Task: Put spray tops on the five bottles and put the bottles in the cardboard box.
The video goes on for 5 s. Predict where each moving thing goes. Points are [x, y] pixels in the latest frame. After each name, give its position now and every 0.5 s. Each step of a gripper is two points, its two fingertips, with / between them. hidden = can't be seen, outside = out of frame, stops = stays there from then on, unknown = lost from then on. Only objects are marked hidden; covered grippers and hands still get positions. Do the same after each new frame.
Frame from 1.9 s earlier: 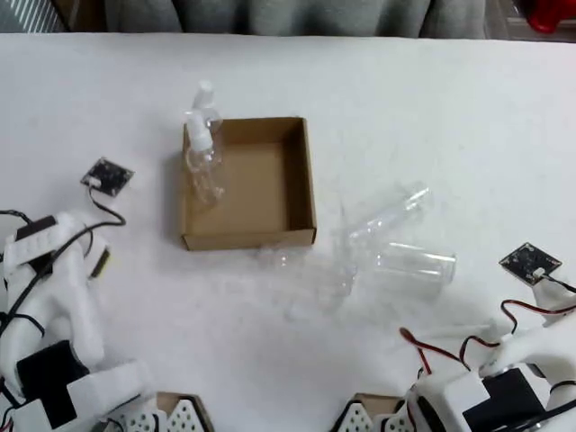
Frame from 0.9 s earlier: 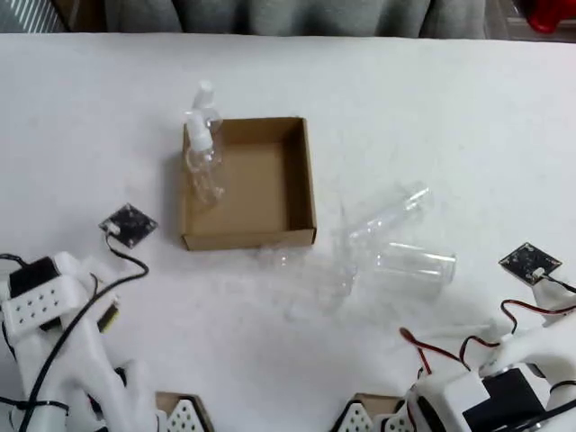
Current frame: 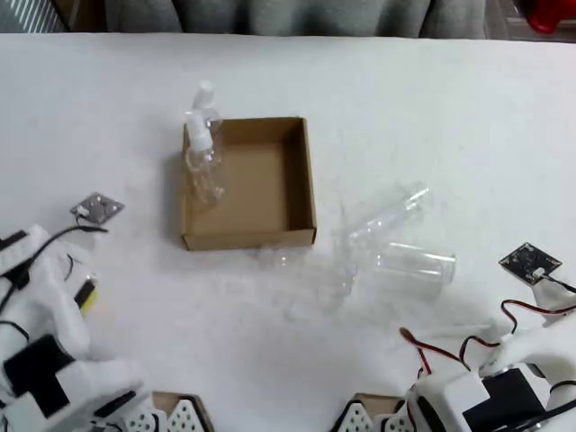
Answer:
left gripper: [87, 311]/[76, 302] [79, 280]/[68, 273] [105, 264]/[93, 257] [110, 239]/[98, 231] [103, 237]/[92, 229] [106, 265]/[95, 257] [103, 225]/[91, 220] [106, 208]/[90, 200] [94, 189]/[80, 179] [89, 191]/[76, 180] [88, 195]/[76, 186]

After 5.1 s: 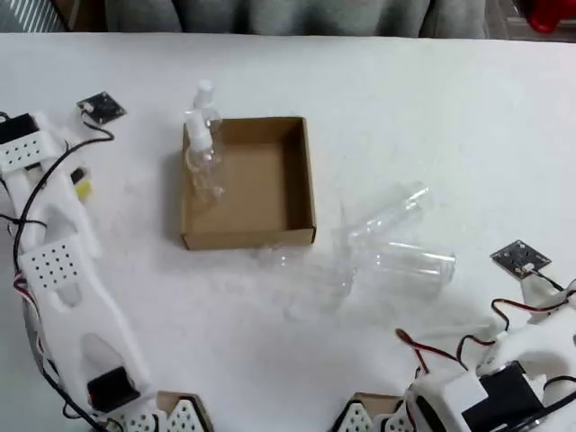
white spray top: hidden hidden hidden hidden hidden [70, 267] [80, 265] [90, 265] stops
left gripper: [87, 196]/[76, 187] [44, 197]/[32, 194] [23, 207]/[12, 204] [36, 211]/[24, 208] [50, 215]/[37, 213] [69, 233]/[55, 233] [93, 236]/[63, 251] [111, 243]/[70, 265] [122, 257]/[81, 275] [127, 259]/[92, 274] [127, 259]/[92, 274]
right gripper: [502, 333]/[509, 328] [501, 334]/[508, 329] [501, 334]/[508, 329] [501, 334]/[508, 329] [501, 334]/[508, 329] [506, 332]/[514, 327] [503, 321]/[512, 316] [455, 304]/[466, 296] [386, 288]/[402, 273] [336, 279]/[357, 253] [330, 293]/[348, 258]

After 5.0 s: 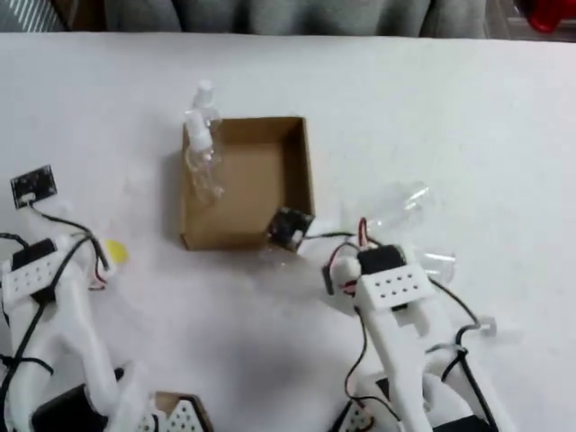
clear plastic bottle: [308, 273] [308, 274] [297, 287] [290, 294] [285, 298] [286, 300] [287, 302] [287, 302] [283, 303] [273, 304] [259, 316]
left gripper: [127, 259]/[92, 274] [127, 259]/[92, 274] [127, 259]/[92, 274] [143, 259]/[112, 270] [172, 259]/[141, 268] [233, 265]/[188, 279] [294, 271]/[236, 289] [312, 276]/[254, 293] [305, 282]/[253, 294] [304, 290]/[253, 296] [289, 297]/[243, 300]
right gripper: [330, 293]/[348, 258] [314, 301]/[333, 266] [300, 311]/[319, 281] [304, 322]/[322, 295] [313, 329]/[329, 304] [323, 317]/[338, 296] [333, 306]/[347, 288] [337, 301]/[350, 284] stops

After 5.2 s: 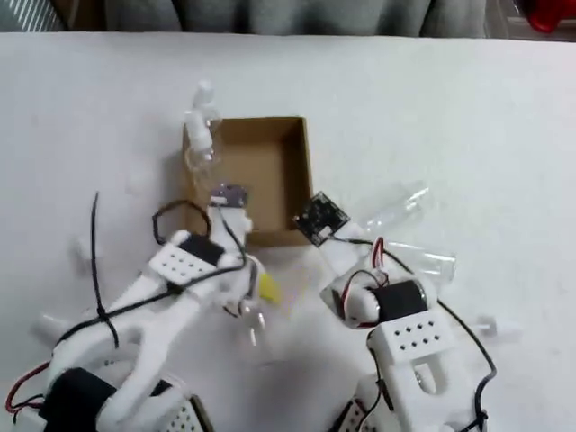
clear plastic bottle: [253, 324] [255, 324] [252, 324] [238, 325] [229, 326] [220, 326] [199, 327] [187, 328] [186, 327] [182, 326] [182, 324]
white spray top: [94, 267] [94, 267] [94, 267] [94, 267] [94, 266] [94, 265] [92, 260] [91, 255] stops
left gripper: [279, 301]/[236, 301] [280, 310]/[238, 306] [281, 324]/[244, 315] [274, 312]/[239, 305] [267, 309]/[232, 300] [261, 305]/[225, 294] [246, 303]/[219, 289] [231, 296]/[210, 283] [223, 296]/[201, 281] [229, 327]/[193, 297] [221, 341]/[197, 302]

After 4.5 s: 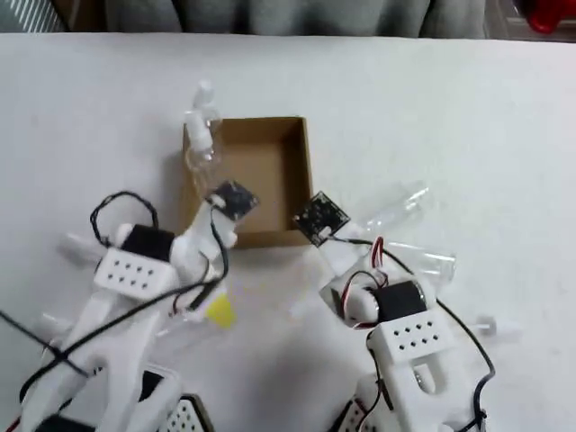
clear plastic bottle: [182, 326] [182, 324] [180, 321] [176, 318] [176, 318] [176, 318] [174, 319] [173, 322] [171, 324] stops
left gripper: [229, 327]/[193, 297] [221, 341]/[197, 302] [214, 343]/[200, 305] [210, 331]/[200, 308] [210, 332]/[199, 306] [209, 341]/[194, 301] [208, 348]/[192, 303] [207, 353]/[191, 309] [208, 355]/[190, 311] [202, 344]/[189, 312] [197, 335]/[187, 312]
right gripper: [337, 301]/[350, 284] [337, 301]/[350, 284] [337, 301]/[350, 284] [337, 301]/[350, 284] [337, 301]/[350, 284] [337, 301]/[350, 284] [337, 301]/[350, 284] [337, 301]/[350, 284] [337, 301]/[350, 284] [365, 293]/[379, 278] [400, 285]/[415, 273]

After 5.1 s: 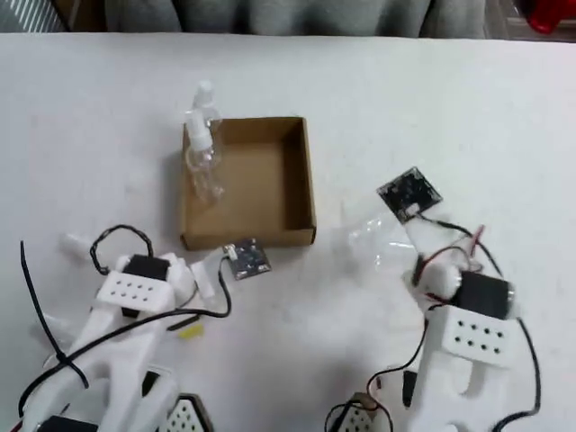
clear plastic bottle: [167, 322] [167, 322] [167, 322] [167, 322] [167, 322] [167, 315] [164, 296] [161, 272] [184, 241] [191, 237] [190, 216]
white spray top: hidden hidden [482, 328] [482, 328] [482, 328] hidden hidden hidden [418, 155] [403, 106] [375, 109]
left gripper: [196, 335]/[186, 312] [196, 335]/[186, 312] [196, 335]/[186, 312] [196, 335]/[186, 312] [196, 335]/[186, 312] [197, 325]/[186, 303] [199, 298]/[179, 275] [204, 261]/[170, 240] [229, 226]/[187, 202] [232, 220]/[189, 197] [225, 205]/[175, 191]
right gripper: [412, 284]/[428, 273] [470, 299]/[492, 300] [484, 303]/[502, 320] [486, 312]/[499, 331] [490, 314]/[500, 331] [509, 287]/[517, 298] [516, 237]/[527, 245] [475, 192]/[494, 196] [404, 147]/[435, 146] [392, 81]/[423, 85] [371, 73]/[402, 77]

